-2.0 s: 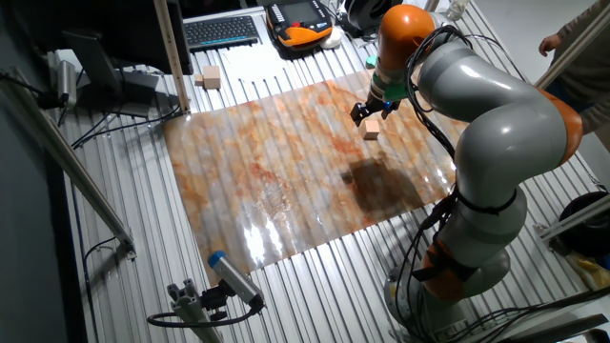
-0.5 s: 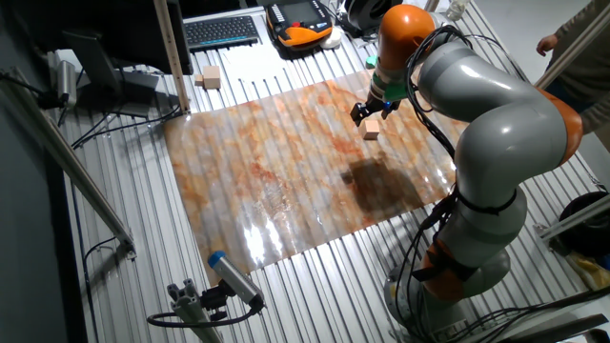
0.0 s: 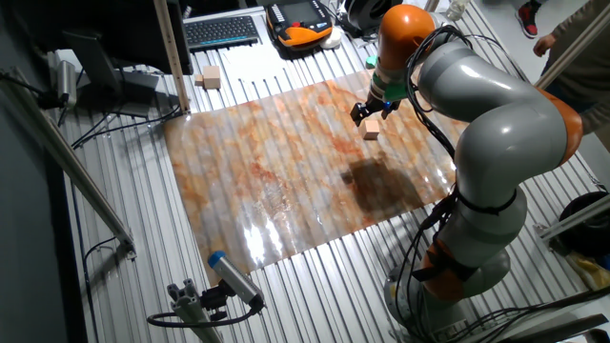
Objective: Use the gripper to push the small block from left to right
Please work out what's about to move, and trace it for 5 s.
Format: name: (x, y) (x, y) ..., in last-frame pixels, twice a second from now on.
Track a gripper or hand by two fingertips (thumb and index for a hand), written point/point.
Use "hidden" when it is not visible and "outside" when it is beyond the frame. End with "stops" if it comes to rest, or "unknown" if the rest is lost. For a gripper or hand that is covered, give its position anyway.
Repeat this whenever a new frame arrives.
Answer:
human hand on the left: (545, 51)/(539, 56) (543, 51)/(536, 55) (528, 49)/(520, 53) (511, 42)/(505, 47) (504, 20)/(498, 24) (484, 19)/(476, 21) (479, 25)/(471, 25) stops
gripper: (357, 123)/(381, 117) (357, 123)/(381, 117) (360, 124)/(377, 120) (365, 124)/(372, 122) (368, 123)/(368, 123) stops

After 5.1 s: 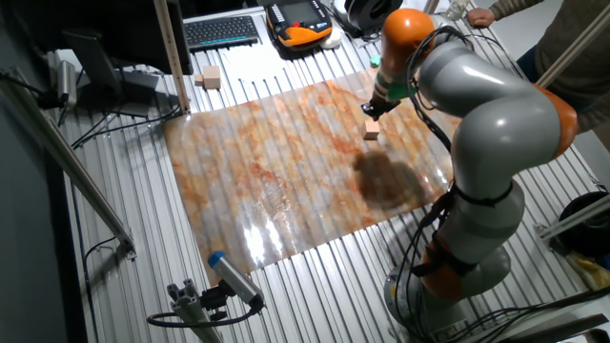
gripper: (374, 117)/(374, 117) (382, 109)/(382, 109) (386, 109)/(386, 109) (386, 109)/(386, 109) (386, 109)/(386, 109) (391, 109)/(391, 109) (387, 113)/(387, 113) stops

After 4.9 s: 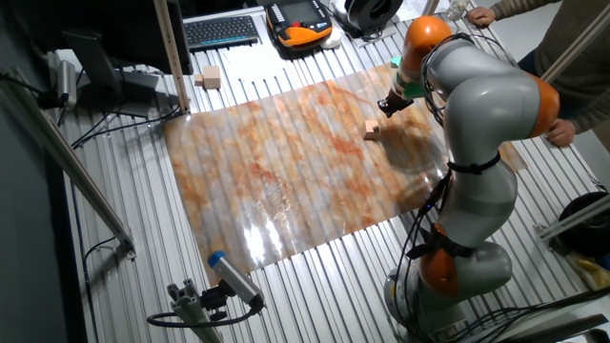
gripper: (386, 115)/(386, 115) (386, 115)/(386, 115) (385, 114)/(385, 114) (383, 118)/(383, 118) (380, 121)/(380, 121) (378, 125)/(378, 125) (377, 126)/(377, 126) (374, 126)/(374, 126) (372, 128)/(372, 128) (369, 128)/(369, 128) (366, 128)/(366, 128)

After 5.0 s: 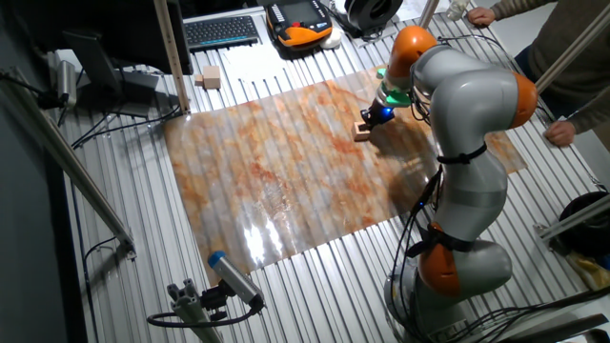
small wooden block: (361, 131) (357, 132) (353, 132) (350, 132) (346, 132) (344, 132) (340, 133) (333, 133) (327, 133) (323, 134) (318, 134)
gripper: (367, 128)/(367, 128) (363, 128)/(363, 128) (360, 129)/(360, 129) (357, 131)/(357, 131) (354, 130)/(354, 130) (352, 129)/(352, 129) (347, 129)/(347, 129) (341, 130)/(341, 130) (336, 132)/(336, 132) (331, 133)/(331, 133) (327, 134)/(327, 134)

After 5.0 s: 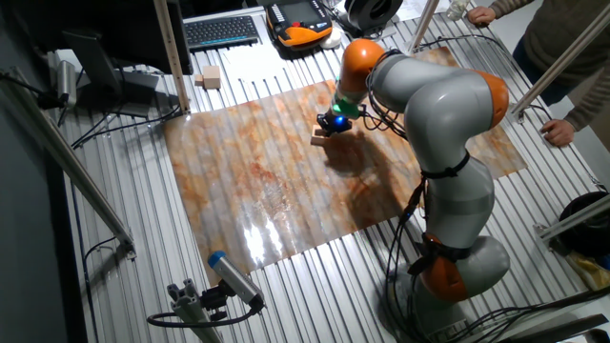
small wooden block: (318, 134) (317, 135) (316, 135) (316, 135) (316, 135) (314, 135) (308, 135) (298, 135) (291, 136) stops
gripper: (326, 134)/(326, 134) (326, 134)/(326, 134) (326, 134)/(326, 134) (327, 134)/(327, 134) (327, 134)/(327, 134) (327, 134)/(327, 134) (317, 132)/(317, 132) (307, 132)/(307, 132) (299, 136)/(299, 136) (301, 137)/(301, 137) (317, 132)/(317, 132)

